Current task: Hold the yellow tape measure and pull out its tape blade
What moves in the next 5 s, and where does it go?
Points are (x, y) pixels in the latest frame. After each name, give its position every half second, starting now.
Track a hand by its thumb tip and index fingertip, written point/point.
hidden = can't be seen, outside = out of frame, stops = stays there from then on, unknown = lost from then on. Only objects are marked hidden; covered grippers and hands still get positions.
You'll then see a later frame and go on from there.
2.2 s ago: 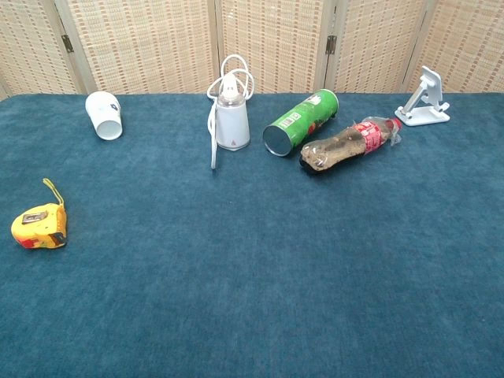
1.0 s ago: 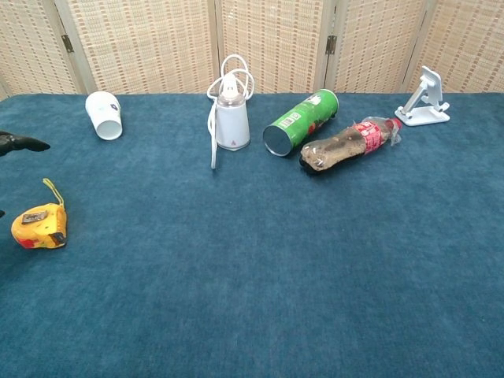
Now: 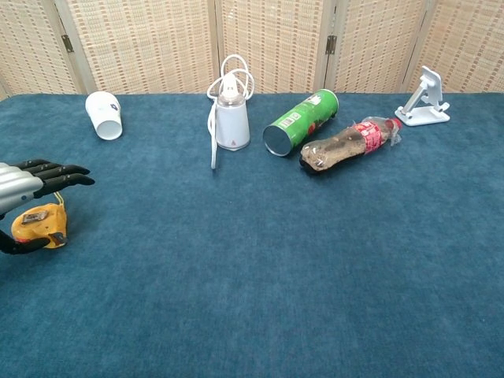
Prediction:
yellow tape measure: (40, 226) (47, 222) (50, 220) (50, 220) (51, 219) (51, 218) (52, 218) (59, 215) (67, 212) (87, 186) (111, 143)
left robot hand: (48, 240)/(94, 182) (77, 220)/(115, 165) (65, 209)/(104, 153) (23, 230)/(75, 177) (29, 235)/(80, 192) (30, 234)/(73, 199) (30, 233)/(68, 202) (37, 231)/(71, 200) (46, 229)/(76, 196) (67, 205)/(94, 169) (90, 166)/(115, 126)
right robot hand: outside outside outside outside outside outside outside outside outside (502, 130)/(489, 85) (435, 137)/(398, 86)

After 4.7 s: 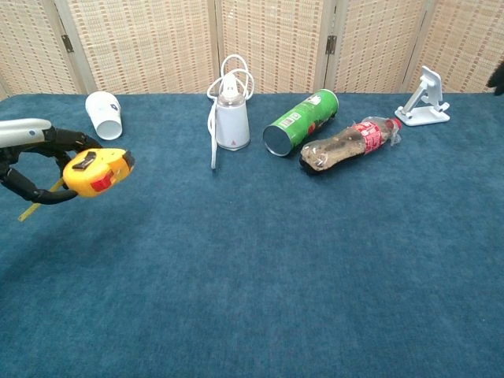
yellow tape measure: (97, 172) (120, 124) (135, 103) (133, 108) (146, 116) (153, 118) (150, 119) (147, 119) stops
left robot hand: (76, 192)/(102, 154) (99, 149)/(123, 106) (115, 128)/(135, 83) (113, 136)/(134, 89) (125, 143)/(148, 95) (132, 146)/(154, 97) (130, 146)/(152, 98) (127, 146)/(149, 98) stops
right robot hand: (502, 130)/(489, 85) (390, 142)/(338, 87) (305, 139)/(261, 102) (271, 130)/(235, 101) (226, 115)/(198, 87) (209, 119)/(184, 89) (208, 125)/(183, 95) (208, 128)/(194, 102) (205, 125)/(202, 101) (201, 118)/(205, 100) (198, 108)/(206, 96)

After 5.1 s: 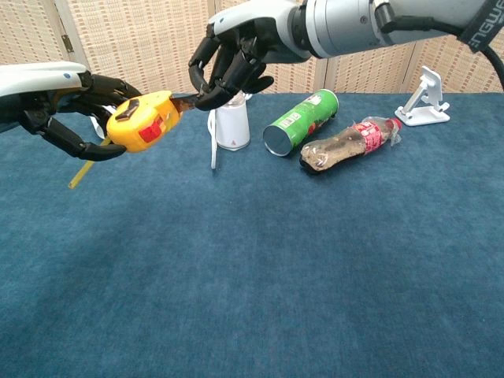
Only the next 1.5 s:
yellow tape measure: (143, 121) (128, 128) (104, 139) (87, 146)
left robot hand: (124, 148)/(146, 102) (110, 155)/(128, 111) (88, 164)/(105, 123) (71, 169)/(88, 131)
right robot hand: (198, 106)/(206, 94) (225, 91)/(231, 78) (278, 60)/(284, 46) (329, 38)/(337, 23)

